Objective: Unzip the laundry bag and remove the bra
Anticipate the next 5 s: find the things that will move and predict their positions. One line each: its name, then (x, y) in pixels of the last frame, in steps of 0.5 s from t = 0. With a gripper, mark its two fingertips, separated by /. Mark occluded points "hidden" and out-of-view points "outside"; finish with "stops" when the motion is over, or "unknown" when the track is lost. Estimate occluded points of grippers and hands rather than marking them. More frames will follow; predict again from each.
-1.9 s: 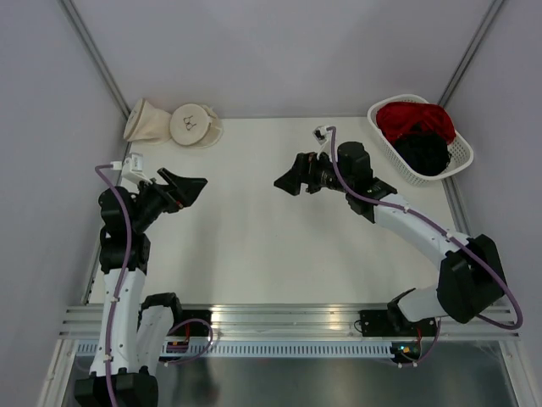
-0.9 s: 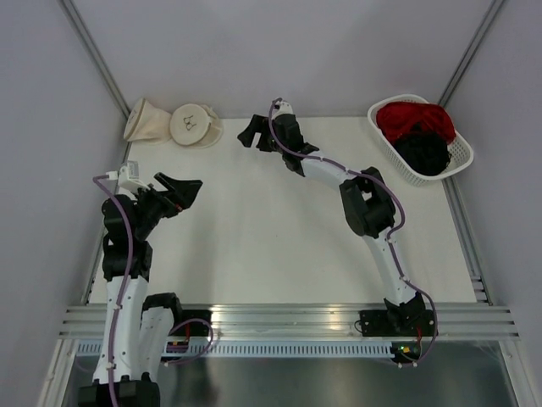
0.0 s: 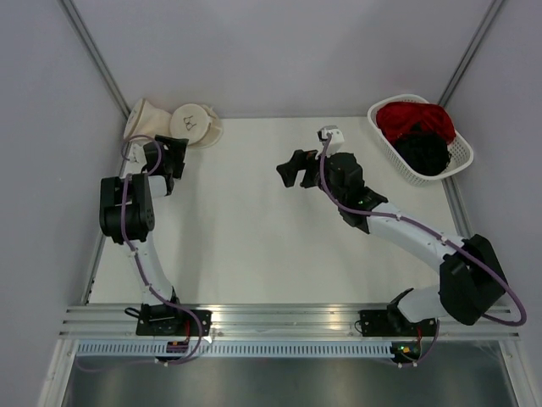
round cream mesh laundry bag with bra logo: (196, 125) (200, 124) (208, 121) (236, 145) (274, 198) (285, 222) (286, 231) (286, 231) (288, 231) (286, 232) (283, 233)
robot's left gripper: (183, 162)/(187, 140) (185, 143)/(186, 122) (201, 130)/(201, 130) (224, 146)/(224, 146) (267, 187)/(267, 187) (271, 219)/(271, 219) (276, 223)/(276, 223) (259, 217)/(272, 215) (250, 254)/(262, 248) (253, 250)/(262, 239) (264, 234)/(272, 224)
robot's right gripper: (278, 167)/(302, 162) (288, 178)/(313, 172) (289, 182)/(314, 177) (303, 182)/(329, 177) (293, 199)/(315, 193) (303, 214)/(324, 212) (305, 226)/(310, 226) (308, 225)/(308, 225) (308, 227)/(308, 227) (306, 230)/(306, 230) (302, 233)/(302, 233)

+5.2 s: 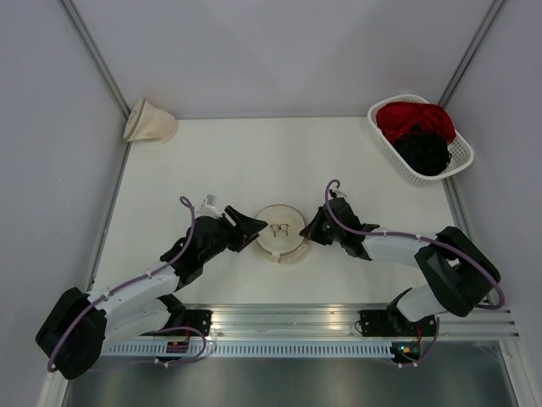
round cream mesh laundry bag with bra logo: (281, 234) (280, 235) (280, 235) (281, 234) (282, 232) (281, 230) (271, 225) (267, 225) (266, 227) (267, 230) (274, 231)
robot's left gripper: (258, 233)/(266, 223) (248, 252)/(257, 243) (256, 251)/(265, 243) (264, 243)/(268, 239) (269, 239)/(269, 239) (269, 237)/(269, 237) (262, 235)/(262, 235) (261, 235)/(261, 235) (260, 234)/(260, 234) (253, 241)/(253, 241) (254, 245)/(268, 246)
robot's right gripper: (301, 234)/(301, 234) (301, 234)/(301, 234) (301, 234)/(301, 234) (301, 234)/(301, 234) (300, 233)/(311, 235) (291, 243)/(297, 242) (284, 254)/(289, 254) (276, 248)/(281, 248) (280, 247)/(280, 247) (296, 243)/(296, 243) (306, 235)/(306, 235)

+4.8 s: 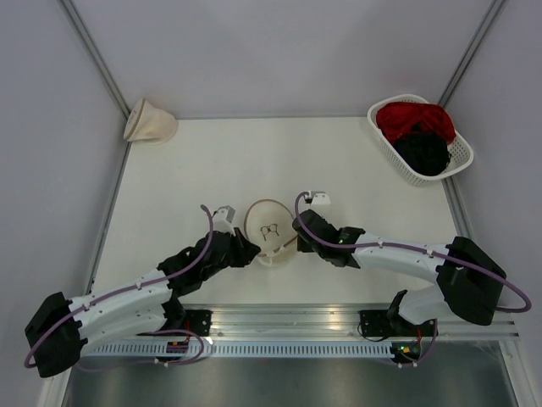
round cream mesh laundry bag with bra logo: (271, 232) (280, 228) (273, 232) (269, 245) (269, 244) (263, 235) (268, 228) (278, 214) (274, 223) (271, 232) (272, 234)
robot's left gripper: (258, 248)/(258, 248) (233, 238)/(259, 234) (245, 258)/(263, 245) (252, 259)/(265, 246) (261, 249)/(261, 249) (252, 238)/(252, 238) (254, 236)/(254, 236) (265, 209)/(281, 205) (245, 239)/(261, 229) (256, 246)/(270, 234) (265, 236)/(265, 236)
robot's right gripper: (300, 237)/(300, 237) (313, 233)/(313, 233) (280, 255)/(280, 255) (263, 268)/(263, 268) (266, 265)/(266, 265) (281, 259)/(281, 259) (297, 240)/(297, 240) (309, 231)/(309, 231) (283, 242)/(283, 242) (263, 262)/(263, 262) (267, 259)/(267, 259)

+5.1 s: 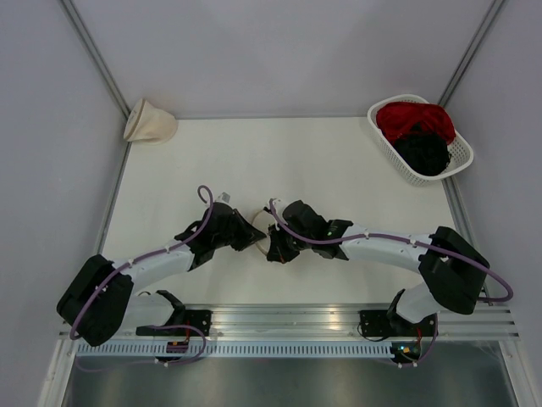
round cream mesh laundry bag with bra logo: (272, 234) (270, 223) (274, 216) (278, 208) (269, 214) (264, 231) (264, 231) (264, 227) (270, 224) (276, 220) (274, 220)
robot's left gripper: (264, 235)/(264, 235) (259, 226)/(259, 226) (262, 222)/(262, 222) (258, 221)/(271, 214) (244, 243)/(259, 231) (249, 254)/(264, 241) (262, 239)/(262, 239) (261, 235)/(261, 235) (263, 231)/(263, 231) (251, 236)/(268, 223) (219, 233)/(234, 220)
robot's right gripper: (268, 258)/(268, 258) (291, 250)/(291, 250) (307, 225)/(307, 225) (310, 217)/(310, 217) (287, 235)/(287, 235) (261, 259)/(261, 259) (264, 259)/(264, 259) (283, 255)/(283, 255) (296, 233)/(296, 233) (304, 221)/(311, 219) (283, 235)/(298, 226)

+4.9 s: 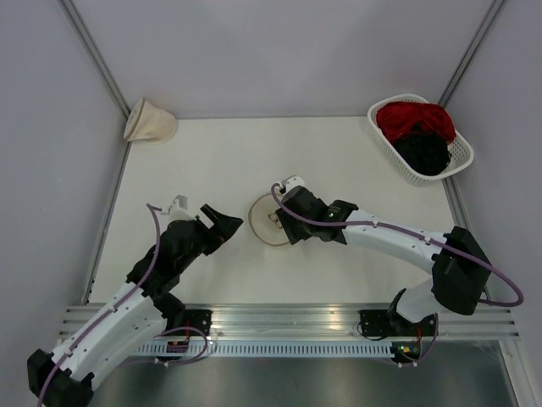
round cream mesh laundry bag with bra logo: (274, 220) (274, 219) (276, 218) (278, 218) (277, 217) (283, 218) (288, 218) (296, 216) stops
robot's left gripper: (224, 234)/(240, 220) (214, 241)/(230, 227) (213, 244)/(228, 230) (213, 244)/(228, 230) (224, 239)/(242, 227) (244, 216)/(259, 213) (253, 215)/(263, 214) (256, 213)/(256, 213) (257, 216)/(257, 216) (255, 222)/(255, 222) (253, 234)/(253, 234)
robot's right gripper: (290, 234)/(308, 224) (257, 230)/(257, 230) (249, 229)/(256, 225) (255, 226)/(255, 226) (283, 208)/(283, 208) (315, 208)/(315, 208) (325, 207)/(325, 207) (344, 201)/(364, 200) (283, 214)/(302, 207) (262, 226)/(278, 219) (259, 222)/(269, 217)

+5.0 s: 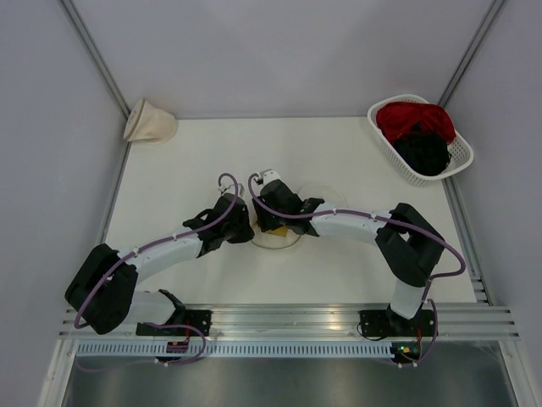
round cream mesh laundry bag with bra logo: (298, 216) (298, 216) (297, 217) (291, 220) (293, 221) (293, 221) (290, 223) stops
yellow bra: (273, 223) (273, 224) (277, 221) (283, 205) (322, 168) (386, 143) (441, 116) (420, 123) (414, 126) stops
robot's right gripper: (259, 222)/(270, 217) (263, 226)/(267, 224) (269, 220)/(269, 220) (277, 193)/(277, 193) (315, 158)/(315, 158) (397, 108)/(397, 108) (445, 85)/(445, 85) (402, 85)/(417, 98) (347, 101)/(367, 107) (327, 214)/(343, 221) (321, 223)/(329, 227)

